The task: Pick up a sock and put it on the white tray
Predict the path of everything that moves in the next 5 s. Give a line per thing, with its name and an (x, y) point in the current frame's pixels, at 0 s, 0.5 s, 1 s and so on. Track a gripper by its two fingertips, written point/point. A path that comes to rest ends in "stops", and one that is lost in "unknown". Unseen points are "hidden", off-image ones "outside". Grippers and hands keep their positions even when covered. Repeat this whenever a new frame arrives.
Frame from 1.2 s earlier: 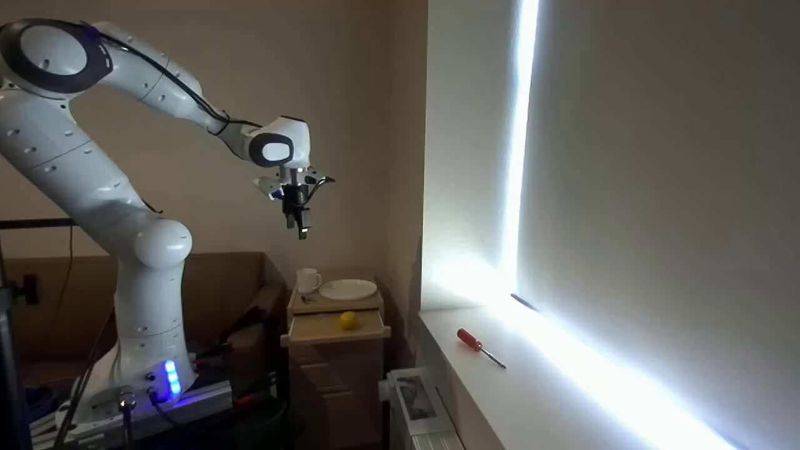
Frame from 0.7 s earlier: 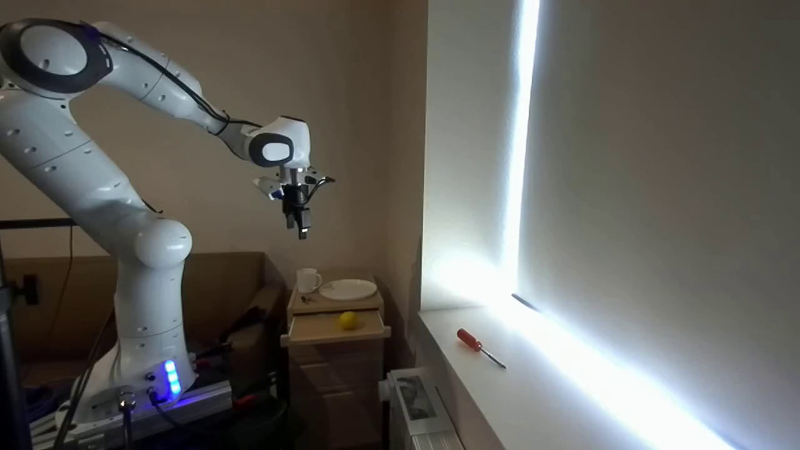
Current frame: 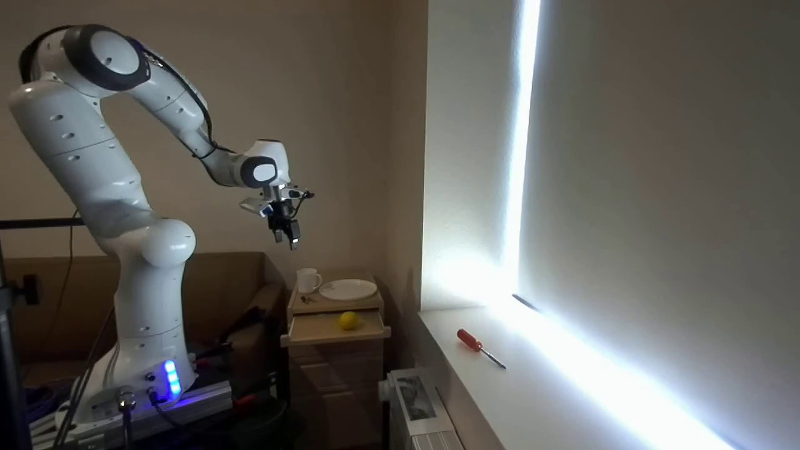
gripper: (295, 248)/(281, 242) (292, 253)/(277, 247) (290, 261)/(276, 254) (290, 270)/(275, 263) (288, 273)/(275, 265) (263, 288)/(252, 279) (264, 291)/(253, 282) (250, 302)/(238, 293) (255, 316)/(240, 308) (253, 318)/(241, 312) (247, 317)/(242, 315)

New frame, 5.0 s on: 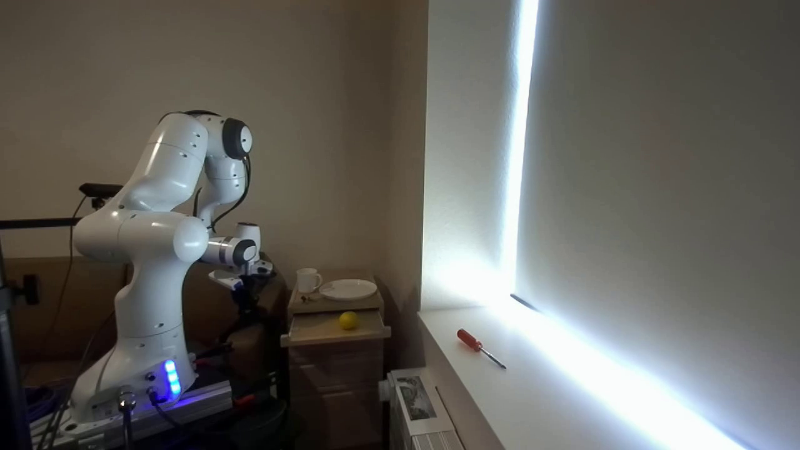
black sock: (246, 320) (246, 319) (254, 292) (260, 270) (272, 266) (317, 250) (334, 244) (342, 258) (343, 272) (347, 280) (349, 283)
gripper: (247, 317)/(242, 315) (245, 315)/(245, 315) (244, 294)/(243, 294) (259, 249)/(259, 248) (265, 254)/(264, 254) (318, 232)/(318, 232) (328, 230)/(328, 230) (337, 245)/(337, 245) (344, 258)/(344, 257) (341, 269)/(341, 265) (339, 261)/(339, 250)

